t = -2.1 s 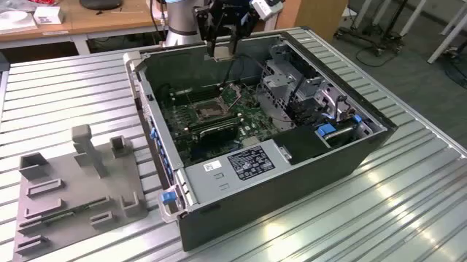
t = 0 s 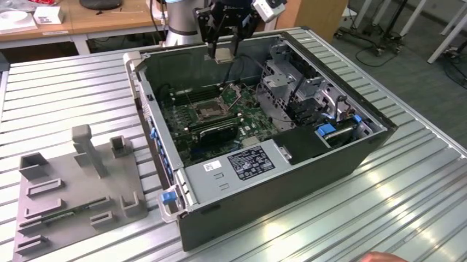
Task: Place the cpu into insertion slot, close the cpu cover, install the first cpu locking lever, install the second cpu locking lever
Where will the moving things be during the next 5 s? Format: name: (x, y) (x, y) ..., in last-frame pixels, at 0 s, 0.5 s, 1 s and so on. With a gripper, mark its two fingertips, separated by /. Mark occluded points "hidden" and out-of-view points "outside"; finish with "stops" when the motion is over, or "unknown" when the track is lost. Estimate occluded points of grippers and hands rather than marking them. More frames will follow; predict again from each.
square silver CPU: (223, 55) (223, 59) (222, 63) (221, 66) (220, 70) (219, 73) (218, 77) (216, 80) (215, 83) stops
gripper: (231, 58)/(213, 61) (231, 60)/(213, 63) (230, 64)/(213, 67) (230, 67)/(213, 70) (229, 71)/(211, 74) (227, 75)/(210, 78) (226, 78)/(209, 81) (224, 81)/(207, 84) (222, 84)/(205, 88) stops

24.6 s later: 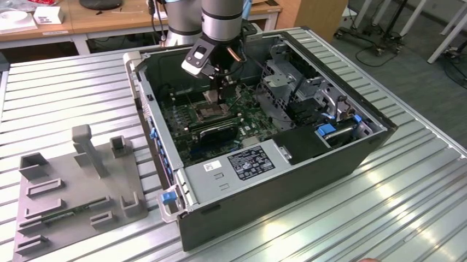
square silver CPU: (213, 96) (213, 96) (213, 97) (213, 98) (212, 100) (212, 101) (212, 103) (210, 104) stops

